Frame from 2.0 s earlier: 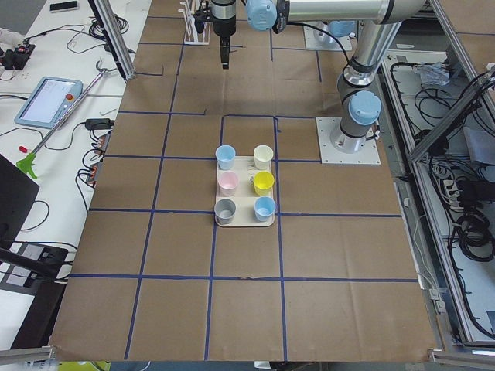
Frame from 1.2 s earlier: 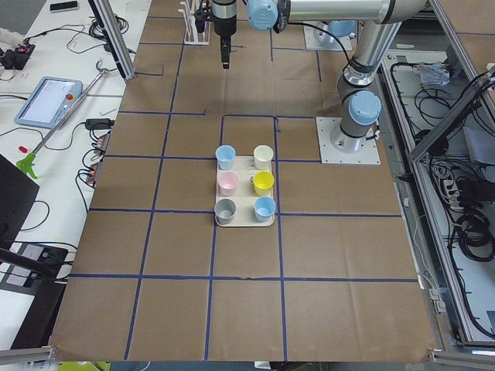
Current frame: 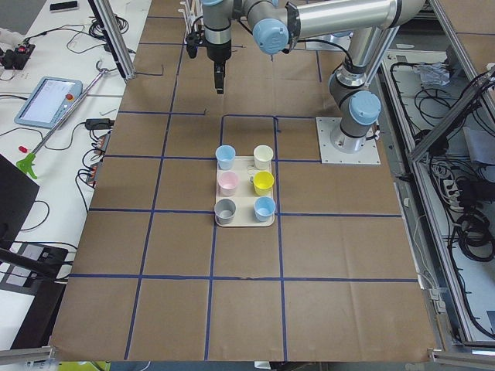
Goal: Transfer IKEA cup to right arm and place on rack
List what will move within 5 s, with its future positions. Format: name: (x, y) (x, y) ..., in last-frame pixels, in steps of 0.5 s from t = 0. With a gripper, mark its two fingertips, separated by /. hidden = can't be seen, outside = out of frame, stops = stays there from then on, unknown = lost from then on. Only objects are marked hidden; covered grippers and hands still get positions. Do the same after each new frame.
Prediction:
light blue cup: (225, 157) (225, 157) (225, 157) (225, 157) (225, 157) (225, 157) (225, 157) (225, 158) (219, 140) (212, 122) (209, 82)
robot's left gripper: (221, 94)/(222, 77) (223, 119)/(223, 100) (226, 133)/(224, 114) (226, 140)/(226, 123) (224, 148)/(225, 131) (226, 152)/(227, 135) (226, 152)/(227, 138) (226, 149)/(226, 149) (225, 146)/(225, 146) (215, 114)/(215, 114) (212, 73)/(212, 72)
robot's right gripper: outside outside outside outside (224, 1)/(228, 1) outside/(229, 4) outside stops

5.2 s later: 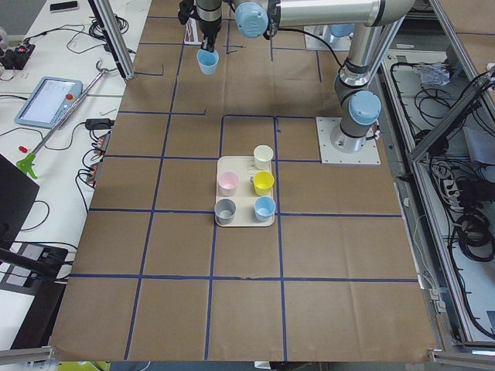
light blue cup: (207, 62) (203, 38) (202, 20) (213, 21) (223, 22) stops
robot's left gripper: (212, 55)/(212, 54) (203, 19)/(204, 18) (210, 17)/(211, 16) (225, 23)/(226, 23) (234, 19)/(234, 19) (234, 18)/(235, 18) (234, 18)/(235, 17) (234, 17)/(235, 17) (234, 17)/(235, 17) (234, 17)/(235, 16) (231, 18)/(237, 13)
robot's right gripper: outside/(231, 3) outside/(237, 11) outside/(238, 14) outside/(241, 17) (227, 1)/(239, 18) (224, 6)/(236, 23) (217, 8)/(230, 24) (214, 11)/(228, 27) (215, 13)/(229, 29) stops

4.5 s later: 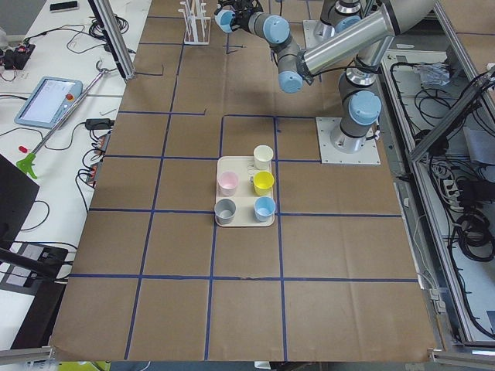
light blue cup: (226, 21) (224, 19) (223, 18) (221, 16) (215, 8) (207, 1) hidden hidden hidden hidden hidden
robot's left gripper: (234, 17)/(235, 16) (231, 18)/(237, 13) (225, 23)/(240, 11) (214, 36)/(228, 21) (203, 62)/(210, 43) (208, 71)/(209, 53) (229, 64)/(227, 48) (237, 65)/(236, 49) (249, 88)/(249, 72) (259, 115)/(259, 96) (263, 129)/(263, 111)
robot's right gripper: (216, 17)/(227, 29) (216, 17)/(226, 28) (216, 16)/(225, 27) (212, 12)/(222, 24) (205, 2)/(212, 13) outside outside outside outside outside outside

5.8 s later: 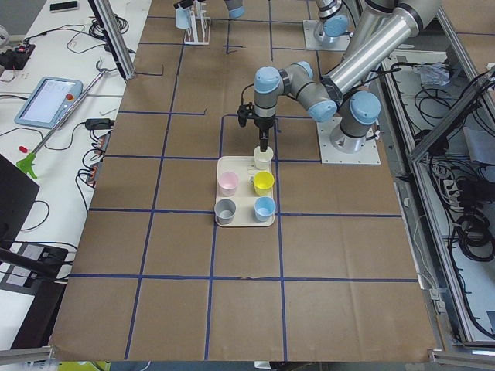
cream cup: (263, 157) (263, 157) (263, 158) (263, 160) (247, 140) (224, 102) (204, 68) (201, 50) (198, 32) (203, 27) (210, 26)
robot's left gripper: (263, 151)/(263, 134) (265, 156)/(265, 139) (265, 154)/(265, 146) (264, 152)/(264, 152) (250, 140)/(250, 140) (227, 103)/(227, 103) (207, 59)/(207, 59) (195, 30)/(195, 30) (202, 27)/(202, 26) (218, 22)/(219, 21) (222, 22)/(223, 22)
robot's right gripper: (175, 7)/outside outside outside outside outside outside/(231, 2) outside/(235, 3) outside/(236, 4) outside/(237, 8) outside/(237, 14) outside/(234, 18)

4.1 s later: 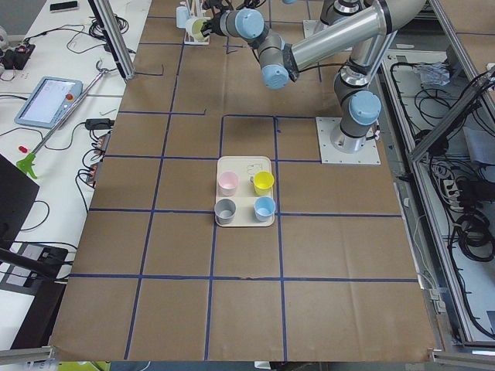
cream cup: (197, 29) (204, 27) (211, 25) (213, 25) (213, 25) (214, 25) (214, 25) (215, 25) (215, 25) (216, 25) (210, 18)
robot's left gripper: (204, 26)/(205, 26) (220, 22)/(220, 22) (223, 22)/(223, 22) (223, 22)/(223, 22) (223, 22)/(223, 22) (223, 22)/(223, 21) (223, 21)/(223, 21) (223, 20)/(223, 20) (223, 20)/(224, 20) (219, 21)/(226, 17) (211, 31)/(227, 19)
robot's right gripper: outside/(237, 9) outside/(237, 15) outside/(233, 18) (220, 3)/(230, 23) (214, 5)/(225, 24) (209, 11)/(220, 30) (205, 14)/(216, 33) (205, 18)/(216, 36) stops

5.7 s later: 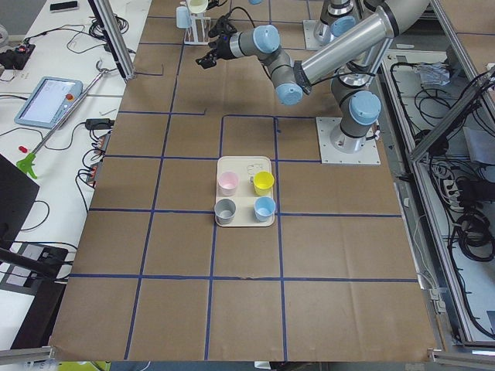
cream cup: (197, 4) hidden hidden hidden hidden hidden hidden (185, 2) stops
robot's left gripper: (198, 59)/(210, 44) (200, 81)/(205, 65) (220, 75)/(221, 60) (232, 69)/(233, 54) (236, 70)/(236, 54) stops
robot's right gripper: outside/(195, 10) outside outside outside outside outside outside outside outside outside outside

